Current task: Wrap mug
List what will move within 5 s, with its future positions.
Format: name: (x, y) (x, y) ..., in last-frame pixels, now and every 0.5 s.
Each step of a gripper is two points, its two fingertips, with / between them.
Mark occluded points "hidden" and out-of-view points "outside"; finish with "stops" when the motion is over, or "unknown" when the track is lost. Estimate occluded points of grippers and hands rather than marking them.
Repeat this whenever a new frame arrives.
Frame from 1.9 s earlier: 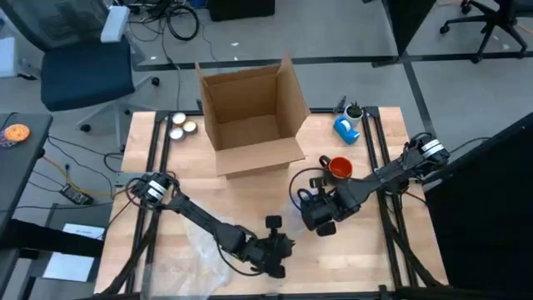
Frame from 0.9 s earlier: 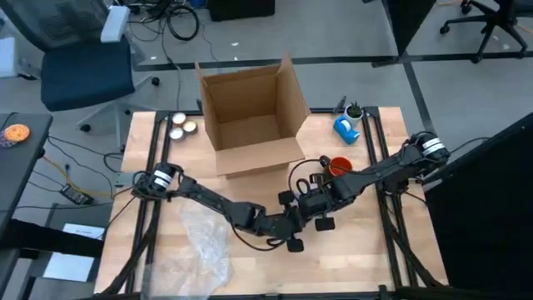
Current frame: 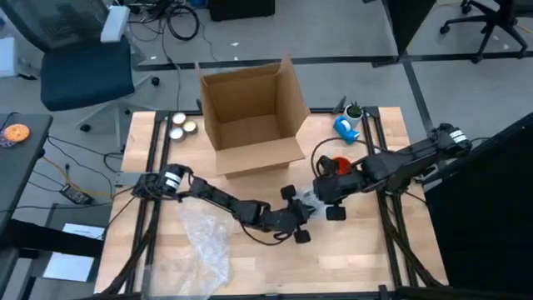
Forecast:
clear bubble wrap sheet: (309, 206) (304, 208) (300, 212) (300, 218) (301, 223) (303, 223) (305, 223) (309, 220) stops
blue mug: (311, 205) (309, 207) (308, 208) hidden hidden hidden hidden hidden hidden hidden (311, 216)
left gripper: (315, 208)/(316, 210) (302, 206)/(303, 208) (291, 214)/(292, 217) (281, 228)/(283, 231) (279, 231)/(280, 234) (288, 238)/(290, 241) (298, 245)/(299, 248) (306, 223)/(307, 226) (311, 224)/(312, 227) (300, 224)/(302, 227) (292, 224)/(294, 227)
right gripper: (318, 196)/(316, 189) (309, 202)/(307, 196) (302, 206)/(300, 202) (300, 213)/(298, 209) (300, 219)/(298, 216) (297, 220)/(295, 216) (294, 220)/(292, 217) (297, 220)/(296, 217) (305, 217)/(303, 214) stops

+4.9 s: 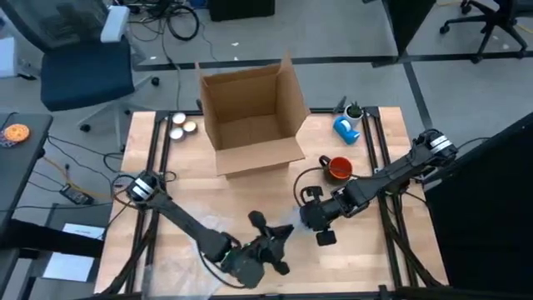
clear bubble wrap sheet: (306, 219) (307, 219) (308, 218) (310, 218) (312, 219) (314, 219) stops
blue mug: (311, 216) (311, 216) (312, 216) (315, 216) (317, 216) (319, 215) (320, 215) (321, 216) (322, 216) (322, 216) hidden
left gripper: (292, 224)/(294, 227) (290, 223)/(291, 227) (288, 223)/(290, 226) (288, 223)/(290, 226) (288, 229)/(289, 232) (292, 238)/(293, 241) (299, 228)/(300, 231) (303, 208)/(304, 211) (303, 199)/(304, 202) (300, 197)/(301, 200) (285, 201)/(285, 205)
right gripper: (306, 216)/(305, 212) (308, 213)/(306, 209) (306, 211)/(304, 207) (311, 212)/(309, 208) (312, 212)/(310, 208) (312, 211)/(311, 207) (315, 211)/(313, 207) (315, 214)/(313, 210) (312, 220)/(310, 216) (307, 228)/(306, 224) (309, 211)/(308, 206)

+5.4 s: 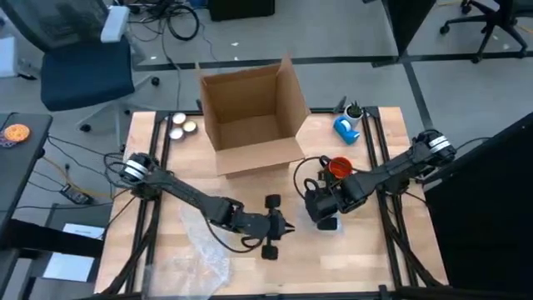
left gripper: (295, 227)/(295, 231) (306, 203)/(306, 208) (310, 183)/(310, 188) (310, 186)/(311, 190) (308, 202)/(309, 204) (309, 205)/(309, 208) (308, 217)/(308, 221) (308, 229)/(308, 233) (311, 236)/(311, 240) (313, 234)/(313, 237) (313, 226)/(314, 229)
right gripper: (311, 205)/(310, 200) (315, 207)/(313, 203) (314, 209)/(312, 205) (311, 208)/(309, 203) (320, 208)/(318, 203) (327, 204)/(326, 199) (331, 204)/(329, 198) (331, 203)/(329, 197) (330, 206)/(329, 199) (330, 212)/(330, 204) (331, 217)/(331, 208)

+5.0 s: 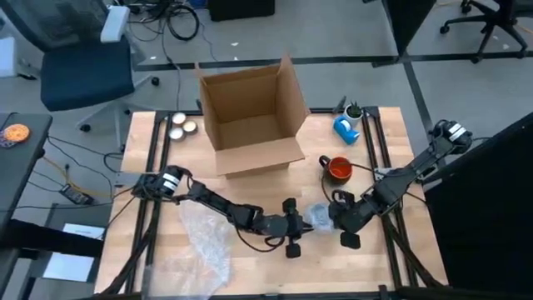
right gripper: (331, 217)/(331, 208) (331, 219)/(330, 210) (331, 217)/(329, 208) (328, 215)/(326, 206) (323, 215)/(321, 207) (318, 216)/(316, 209) (323, 212)/(321, 206) (330, 207)/(328, 203) (320, 209)/(318, 205) (313, 212)/(311, 207) (314, 211)/(312, 207)

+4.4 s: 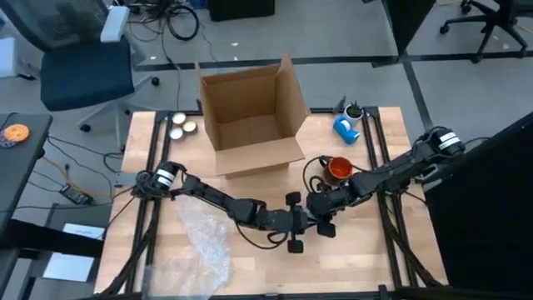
right gripper: (312, 212)/(311, 208) (314, 211)/(312, 207) (315, 211)/(314, 207) (318, 211)/(316, 207) (318, 212)/(316, 209) (317, 212)/(315, 209) (314, 212)/(312, 209) (314, 212)/(313, 208) (315, 211)/(313, 208) (317, 209)/(315, 206) (324, 204)/(322, 201)

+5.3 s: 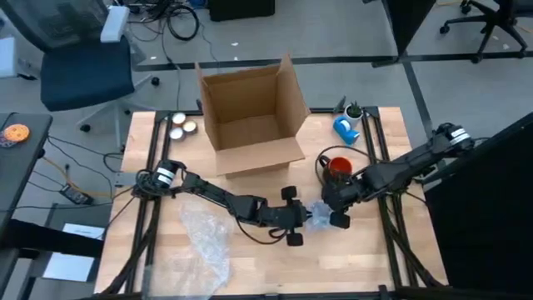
right gripper: (326, 203)/(324, 198) (324, 205)/(321, 201) (313, 212)/(311, 208) (316, 209)/(313, 205) (318, 206)/(316, 201) (320, 209)/(318, 202) (323, 212)/(320, 204) (325, 215)/(322, 206) (327, 218)/(325, 210) stops

